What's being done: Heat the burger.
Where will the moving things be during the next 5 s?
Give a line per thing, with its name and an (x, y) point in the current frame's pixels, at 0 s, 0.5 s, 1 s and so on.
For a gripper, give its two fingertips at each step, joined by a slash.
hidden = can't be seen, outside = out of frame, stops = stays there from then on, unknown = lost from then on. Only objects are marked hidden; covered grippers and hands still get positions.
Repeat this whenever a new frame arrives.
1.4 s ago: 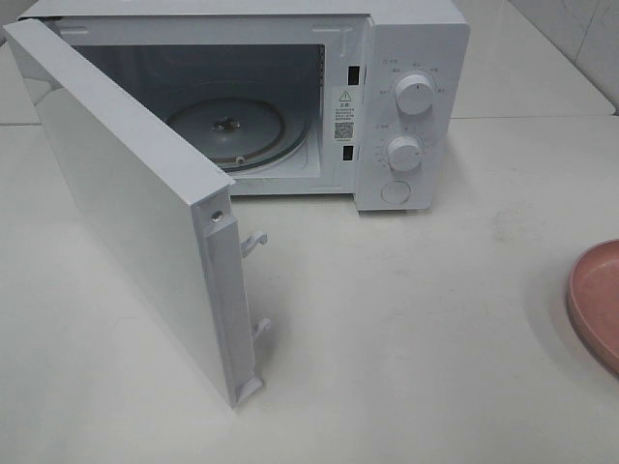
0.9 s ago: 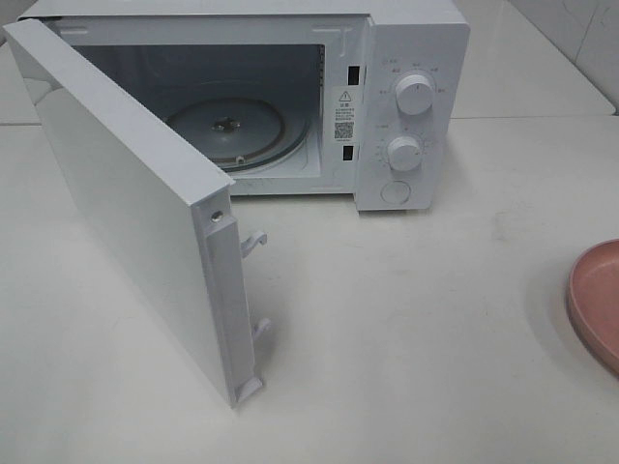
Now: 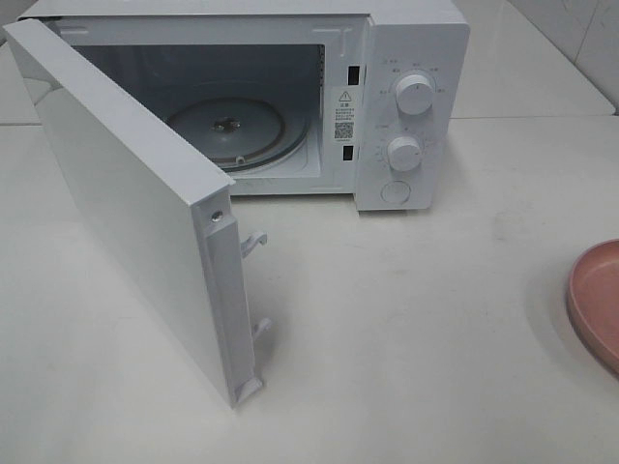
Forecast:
white microwave door: (147, 209) (147, 209) (147, 209) (147, 209) (147, 209) (155, 201) (183, 171) (201, 138) (203, 122) (202, 117) (201, 116)
black robot gripper: outside outside outside outside (44, 225)/(35, 167) (93, 222)/(80, 165) (188, 193)/(159, 141) (272, 147)/(228, 109) (328, 125)/(277, 97) (349, 126)/(297, 101) (359, 158)/(310, 138)

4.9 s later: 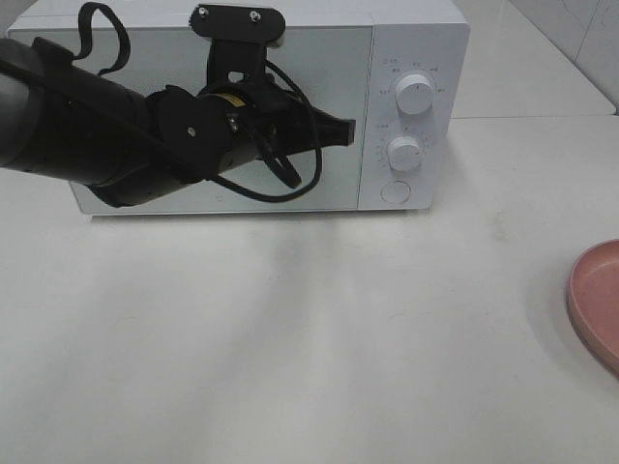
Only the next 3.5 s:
black robot gripper: (353, 132)/(302, 106) (385, 259)/(343, 263) (277, 283)/(205, 273) outside outside outside outside outside

